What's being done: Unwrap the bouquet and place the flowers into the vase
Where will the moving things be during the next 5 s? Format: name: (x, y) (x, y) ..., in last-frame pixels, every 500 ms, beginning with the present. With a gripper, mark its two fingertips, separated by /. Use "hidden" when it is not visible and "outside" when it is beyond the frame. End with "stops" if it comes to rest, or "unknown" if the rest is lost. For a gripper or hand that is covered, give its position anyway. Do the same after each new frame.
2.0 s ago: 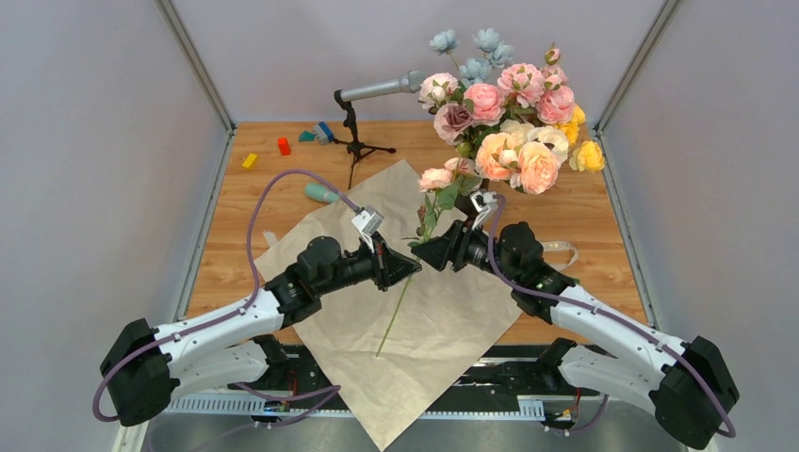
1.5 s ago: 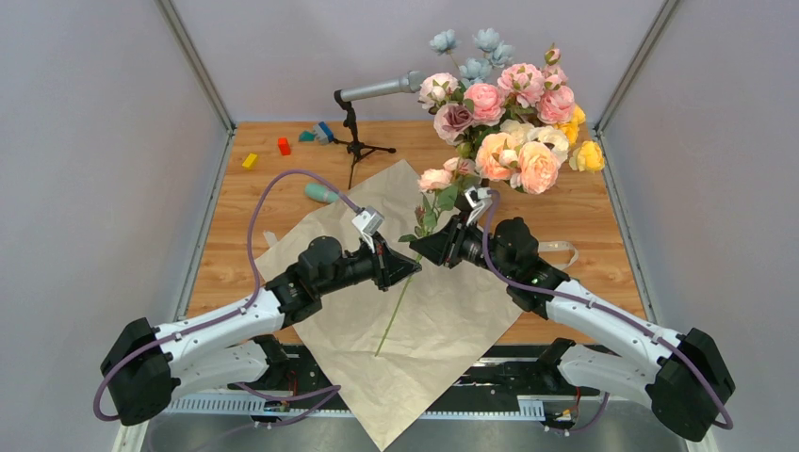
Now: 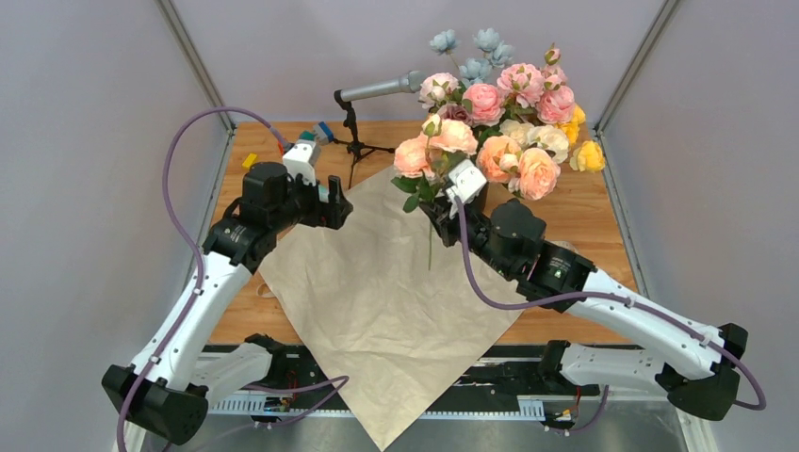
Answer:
peach rose stem: (432, 169) (409, 118) (406, 97) (409, 95) (404, 100) (399, 106) (394, 110) (390, 112) (395, 113) (403, 113) (416, 111)
robot's left gripper: (317, 198)/(351, 206) (295, 206)/(332, 211) stops
robot's right gripper: (422, 202)/(424, 201) (415, 145)/(417, 144) (429, 115)/(431, 113) (430, 108)/(433, 106) (433, 105)/(436, 103) (434, 107)/(436, 106) (435, 106)/(437, 105) (430, 111)/(432, 109) (431, 113)/(433, 111) (432, 119)/(434, 117) (440, 120)/(442, 118)

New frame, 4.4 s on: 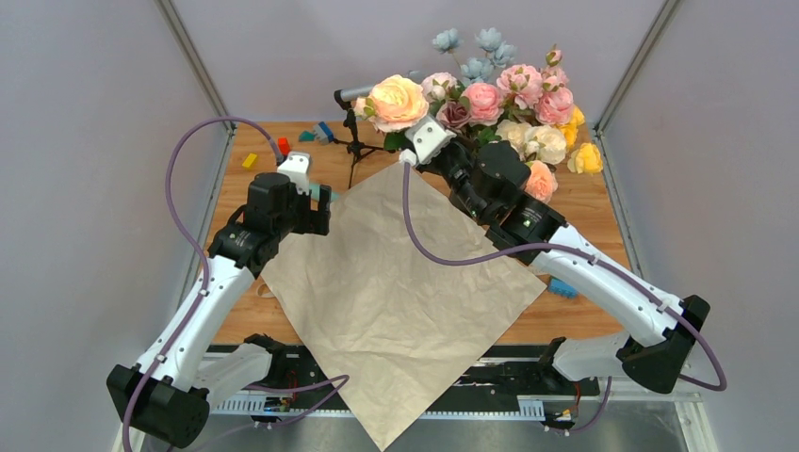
peach rose stem: (399, 114) (412, 112) (425, 110) (431, 112) (417, 135) (424, 135) (433, 132) (442, 126) (442, 127) (421, 159) (421, 165)
robot's right gripper: (430, 120)/(432, 118) (438, 118)/(440, 116) (444, 126)/(446, 124) (448, 130)/(450, 128) (443, 138)/(454, 131) (445, 146)/(451, 141) (451, 143)/(454, 141) (456, 142)/(459, 140) (455, 142)/(459, 141) (443, 161)/(458, 152) (431, 184)/(459, 164)

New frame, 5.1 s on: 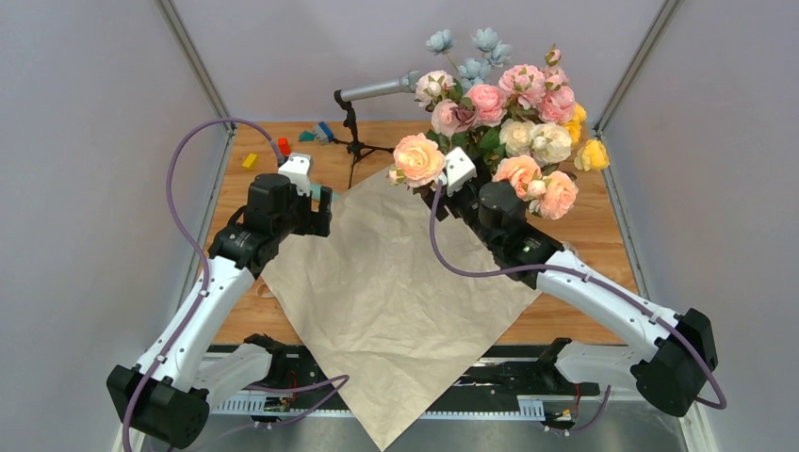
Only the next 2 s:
robot's left gripper: (292, 208)/(330, 215) (291, 208)/(328, 214) (283, 206)/(322, 211) (250, 207)/(292, 204) (230, 231)/(273, 223)
robot's right gripper: (430, 187)/(459, 165) (425, 215)/(456, 190) (438, 237)/(473, 215) (506, 224)/(547, 226) (543, 209)/(587, 220)

